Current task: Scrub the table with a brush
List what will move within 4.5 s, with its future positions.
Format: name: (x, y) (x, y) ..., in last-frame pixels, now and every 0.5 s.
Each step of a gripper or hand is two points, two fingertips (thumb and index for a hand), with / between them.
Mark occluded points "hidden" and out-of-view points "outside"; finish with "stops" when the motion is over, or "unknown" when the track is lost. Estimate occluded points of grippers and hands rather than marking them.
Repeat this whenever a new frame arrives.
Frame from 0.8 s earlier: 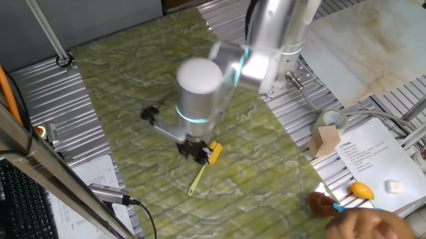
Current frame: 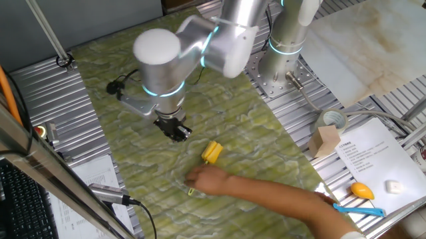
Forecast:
yellow sponge brush with green handle: (206, 165) (226, 161) (249, 149) (252, 144) (287, 162) (317, 170) (318, 174) (315, 180) stops
human hand on the right: (192, 186)/(186, 181) (216, 179)/(210, 172) (258, 156)/(252, 147) (278, 164)/(268, 153) (312, 185)/(306, 174) (337, 194)/(332, 182) (341, 194)/(335, 187) (339, 196)/(334, 188) (343, 207)/(337, 198) (349, 218)/(341, 208)
human hand on the left: outside outside outside outside outside outside outside (7, 169)/(9, 162) (11, 172)/(12, 164) (15, 174)/(16, 167)
gripper: (175, 141)/(175, 140) (175, 141)/(175, 141) (176, 143)/(173, 139) (169, 133)/(167, 129) (160, 115)/(157, 111) (158, 106)/(155, 103) (160, 90)/(157, 86) (157, 90)/(157, 90) stops

